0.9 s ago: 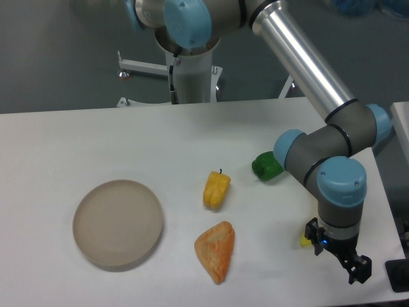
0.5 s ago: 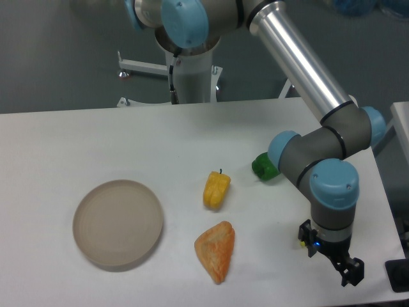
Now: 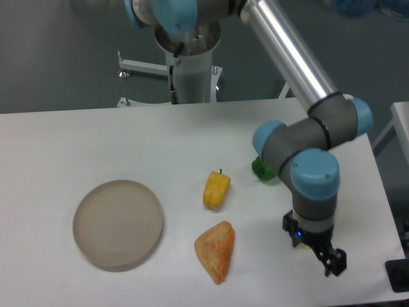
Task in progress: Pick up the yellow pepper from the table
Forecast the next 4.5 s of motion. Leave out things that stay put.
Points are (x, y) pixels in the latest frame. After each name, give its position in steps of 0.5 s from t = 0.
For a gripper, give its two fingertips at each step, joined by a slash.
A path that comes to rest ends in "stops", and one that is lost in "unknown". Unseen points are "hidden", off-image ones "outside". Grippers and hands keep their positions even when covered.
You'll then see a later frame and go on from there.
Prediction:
yellow pepper: (217, 189) (217, 189) (217, 189) (217, 189) (217, 189) (217, 189) (216, 191) (221, 192) (228, 192) (232, 198)
gripper: (330, 279)/(299, 251) (299, 213)/(266, 192) (253, 197)/(220, 183) (241, 194)/(209, 179) (232, 194)/(202, 180) (234, 192)/(205, 177) (225, 189)/(211, 183) (229, 190)/(216, 184) (236, 190)/(223, 180) (244, 196)/(232, 186)

